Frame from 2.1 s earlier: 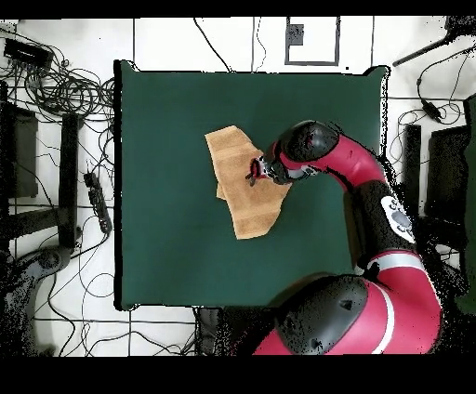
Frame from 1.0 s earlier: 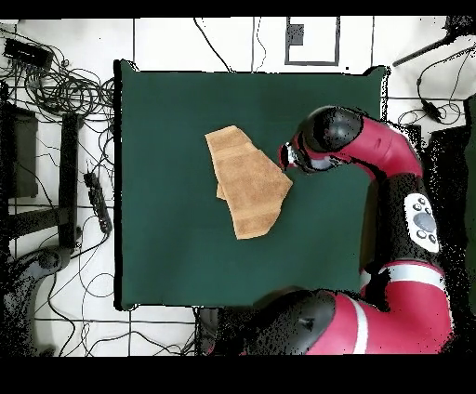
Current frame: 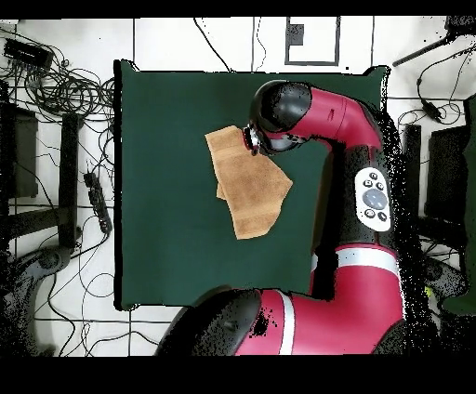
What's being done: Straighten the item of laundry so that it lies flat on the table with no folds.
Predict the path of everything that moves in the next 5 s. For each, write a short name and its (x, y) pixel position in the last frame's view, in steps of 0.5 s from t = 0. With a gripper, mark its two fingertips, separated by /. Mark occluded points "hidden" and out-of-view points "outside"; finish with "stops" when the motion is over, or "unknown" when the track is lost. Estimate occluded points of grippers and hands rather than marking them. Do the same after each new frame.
gripper: (254, 146)/(269, 143) (256, 147)/(271, 145) (245, 157)/(259, 154) (225, 157)/(240, 154) (219, 159)/(234, 157) (223, 156)/(238, 153) (223, 162)/(238, 159) (220, 178)/(234, 176) (218, 187)/(233, 184) stops

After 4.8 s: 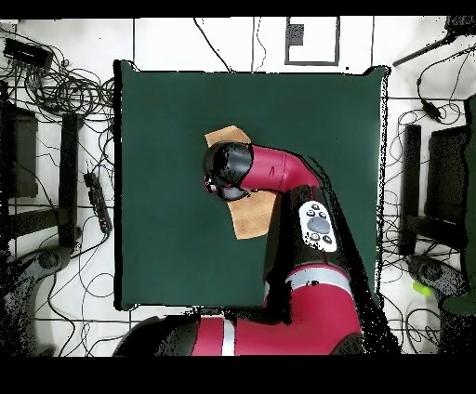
gripper: (219, 187)/(233, 185) (224, 187)/(238, 184) (226, 187)/(240, 185) (226, 187)/(240, 185) (229, 188)/(244, 186) (233, 188)/(247, 186) (250, 184)/(264, 183) (258, 174)/(272, 172) (258, 175)/(271, 172) (260, 174)/(274, 171) (263, 173)/(278, 172)

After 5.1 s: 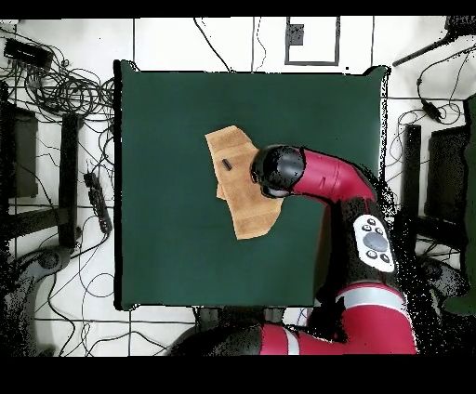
gripper: (263, 173)/(278, 171) (265, 171)/(280, 170) (268, 173)/(283, 172) (268, 171)/(283, 170) (265, 170)/(280, 169) (261, 169)/(276, 168) (254, 171)/(269, 169) (258, 171)/(273, 169) (252, 168)/(267, 167) (230, 168)/(245, 165) (218, 176)/(233, 172)

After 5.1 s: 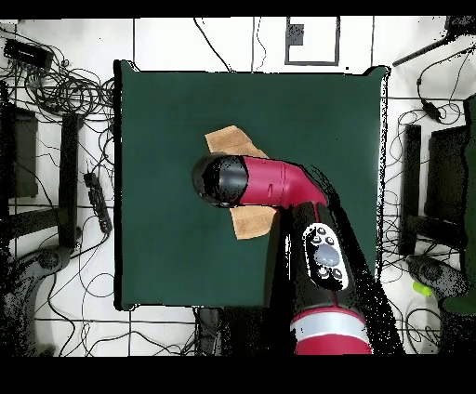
gripper: (218, 178)/(233, 174) (220, 183)/(235, 179) (220, 187)/(234, 184) (221, 193)/(235, 189) (232, 199)/(246, 196) (233, 198)/(247, 195) (222, 203)/(236, 198) (224, 206)/(238, 202) (226, 210)/(239, 206) (227, 214)/(240, 211) (227, 216)/(240, 213)

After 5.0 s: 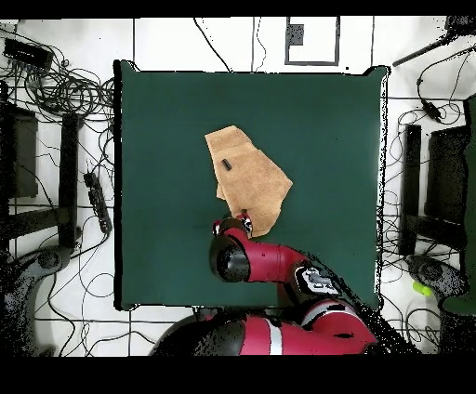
gripper: (227, 216)/(240, 213) (227, 216)/(240, 213) (227, 216)/(240, 213) (237, 214)/(237, 214) (238, 213)/(238, 213) (238, 213)/(238, 213) (239, 212)/(239, 212) (241, 210)/(241, 210) (243, 209)/(243, 209) (245, 208)/(251, 209) (250, 197)/(256, 198)

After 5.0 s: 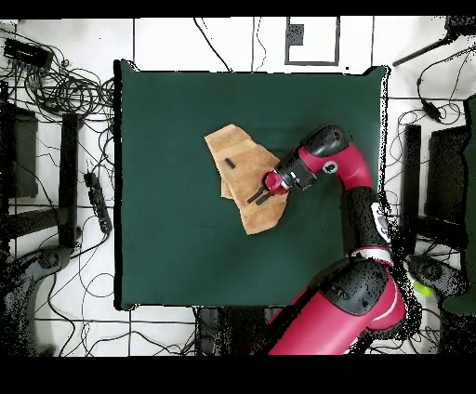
tan towel: (251, 178) (256, 161) (261, 140) (266, 133) (267, 131) (267, 131) (267, 131) (267, 131) (266, 132) stops
small black rubber cap: (230, 163) (234, 147) (237, 132) stops
gripper: (249, 202)/(255, 203) (253, 184)/(261, 185) (264, 159)/(273, 158) (278, 145)/(287, 145) (282, 124)/(294, 123) (275, 111)/(289, 108) (261, 117)/(274, 113) (258, 129)/(271, 123) (259, 148)/(272, 142) (249, 162)/(261, 156) (249, 161)/(261, 155)

